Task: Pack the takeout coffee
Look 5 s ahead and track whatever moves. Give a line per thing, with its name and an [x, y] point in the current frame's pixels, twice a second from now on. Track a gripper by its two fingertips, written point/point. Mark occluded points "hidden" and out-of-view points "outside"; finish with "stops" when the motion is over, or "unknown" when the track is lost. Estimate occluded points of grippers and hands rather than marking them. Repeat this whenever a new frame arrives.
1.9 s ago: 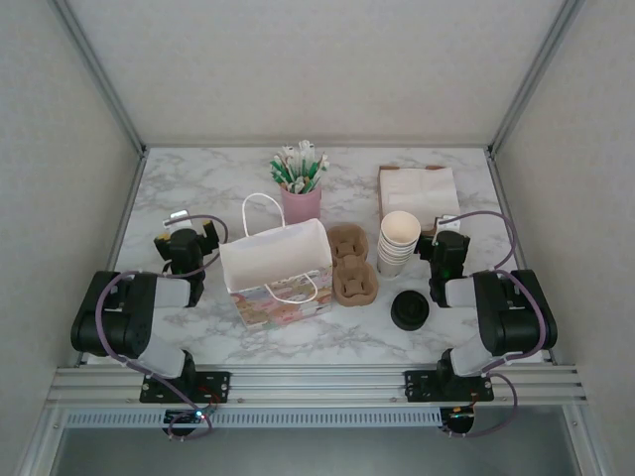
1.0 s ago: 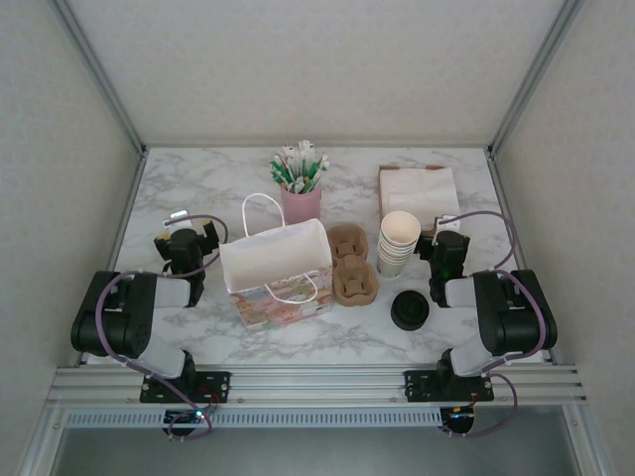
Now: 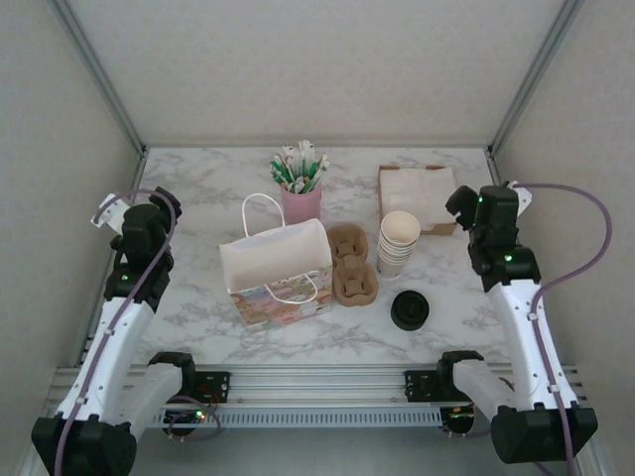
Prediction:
black paper coffee cup: [399, 236] [399, 236] [399, 236] [399, 236] [398, 235] [401, 215] [393, 216] [378, 271] [369, 301] [363, 300] [360, 300]
robot's left gripper: [129, 225]/[156, 194] [163, 234]/[190, 208] [174, 234]/[201, 210] [177, 234]/[203, 210] [176, 234]/[202, 210] [174, 242]/[200, 217] [174, 251]/[199, 225] [172, 264]/[195, 235] [168, 269]/[190, 239] [167, 272]/[189, 242] [167, 275]/[190, 245]
robot's right gripper: [465, 196]/[493, 221] [416, 214]/[438, 224] [414, 226]/[430, 232] [412, 228]/[422, 232] [417, 230]/[418, 230] [420, 211]/[421, 212] [427, 204]/[428, 204] [399, 268]/[399, 268] [384, 309]/[385, 309] [379, 299]/[380, 299] [380, 295]/[381, 295]

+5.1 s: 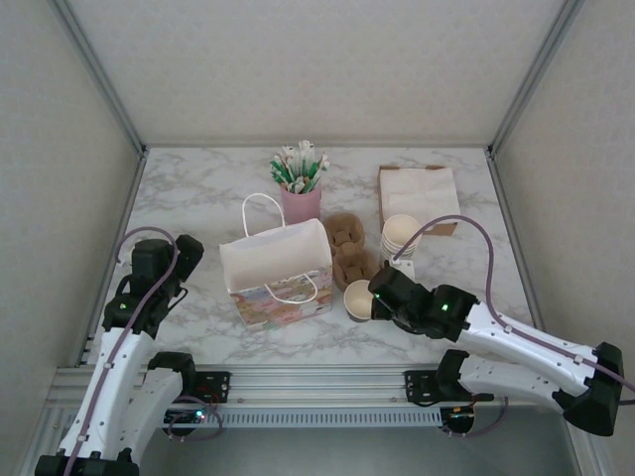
black paper coffee cup: [360, 300] [363, 311] stops
black plastic lid: hidden hidden [410, 308] [410, 308] [410, 308] [410, 308] [408, 307] [408, 305] [407, 293] [395, 282] [370, 299]
robot's right gripper: [380, 297]/[381, 297] [381, 307]/[386, 307] [379, 299]/[398, 301] [404, 296]/[433, 306] [400, 301]/[428, 314] [399, 300]/[426, 313] [398, 301]/[424, 313] [400, 299]/[425, 311] [403, 291]/[428, 302] [386, 280]/[413, 285] [358, 303]/[385, 300]

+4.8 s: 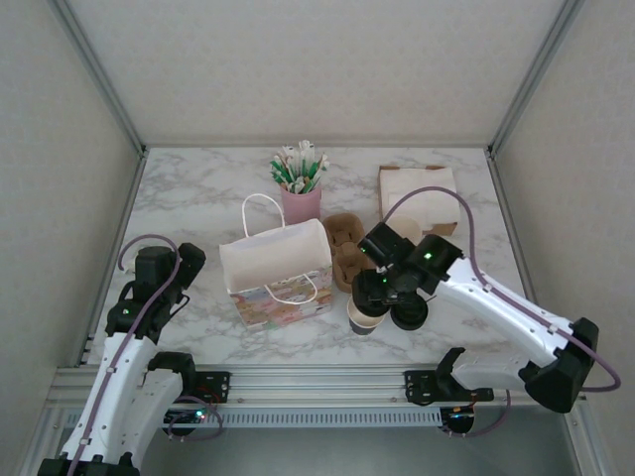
black plastic lid: [371, 294] [368, 306] [367, 308] [367, 308] [367, 308] [367, 308] [367, 308] [367, 308] [367, 308] [368, 307] [375, 305]
robot's right gripper: [361, 295]/[389, 294] [357, 306]/[385, 302] [356, 307]/[384, 303] [354, 308]/[382, 304] [354, 309]/[381, 304] [354, 310]/[381, 305] [356, 312]/[381, 307] [357, 309]/[382, 305] [357, 310]/[382, 307] [358, 307]/[382, 306] [364, 304]/[389, 304]

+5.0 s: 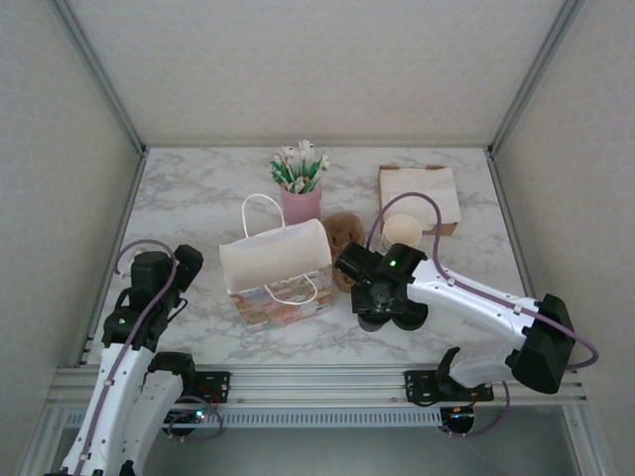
robot's left gripper: [167, 284]/[189, 254] [166, 281]/[188, 250] [165, 273]/[188, 243] [174, 237]/[199, 217] [200, 219]/[229, 210] [196, 228]/[221, 220] [201, 239]/[226, 232] [201, 242]/[227, 234] [197, 247]/[222, 238] stops
robot's right gripper: [364, 304]/[389, 304] [368, 308]/[400, 306] [366, 300]/[400, 298] [362, 270]/[397, 265] [357, 234]/[391, 231] [343, 226]/[368, 225] [342, 228]/[357, 226] [341, 237]/[356, 233] [340, 243]/[355, 239] [341, 249]/[356, 245] [342, 252]/[356, 248]

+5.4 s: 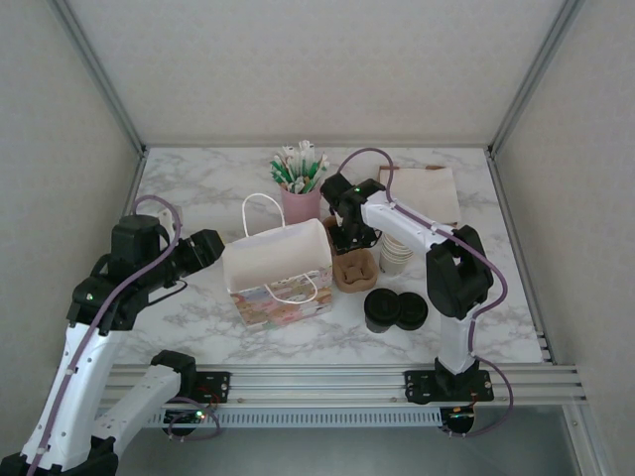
brown pulp cup carrier: [349, 252] [349, 252] [349, 252] [349, 252] [349, 249] [350, 234] [353, 211] [359, 199] [364, 204] [354, 267] [354, 267]
robot's left gripper: [199, 248]/[220, 239] [198, 249]/[219, 240] [198, 250]/[220, 240] [198, 250]/[220, 240] [193, 253]/[218, 242] [190, 260]/[213, 249] [199, 266]/[218, 258] [207, 257]/[219, 253] [211, 243]/[211, 243] [224, 229]/[224, 229] [222, 215]/[228, 216]
robot's right gripper: [343, 251]/[355, 248] [342, 247]/[355, 244] [340, 248]/[355, 244] [341, 253]/[357, 249] [343, 251]/[356, 247] [343, 237]/[357, 233] [345, 213]/[359, 210] [353, 204]/[368, 200] [360, 202]/[375, 198] [361, 209]/[377, 204] [345, 244]/[359, 237]

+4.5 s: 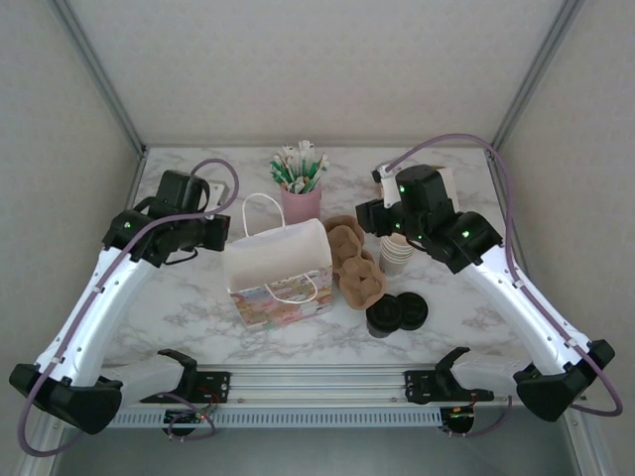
brown pulp cup carrier: [354, 267] [354, 267] [354, 267] [354, 267] [354, 266] [353, 266] [353, 265] [353, 257] [354, 248] stops
robot's left gripper: [225, 228]/[225, 228] [222, 215]/[228, 216] [194, 215]/[214, 215] [192, 225]/[213, 224] [190, 227]/[211, 225] [189, 227]/[211, 225] [188, 227]/[210, 225] [178, 233]/[206, 228] [192, 258]/[219, 252] [207, 255]/[219, 252] [212, 247]/[220, 246]
robot's right gripper: [361, 209]/[377, 204] [345, 244]/[359, 237] [344, 263]/[356, 255] [344, 268]/[358, 258] [346, 271]/[359, 261] [346, 270]/[361, 261] [348, 268]/[360, 263] [347, 260]/[358, 256] [347, 247]/[358, 242] stops

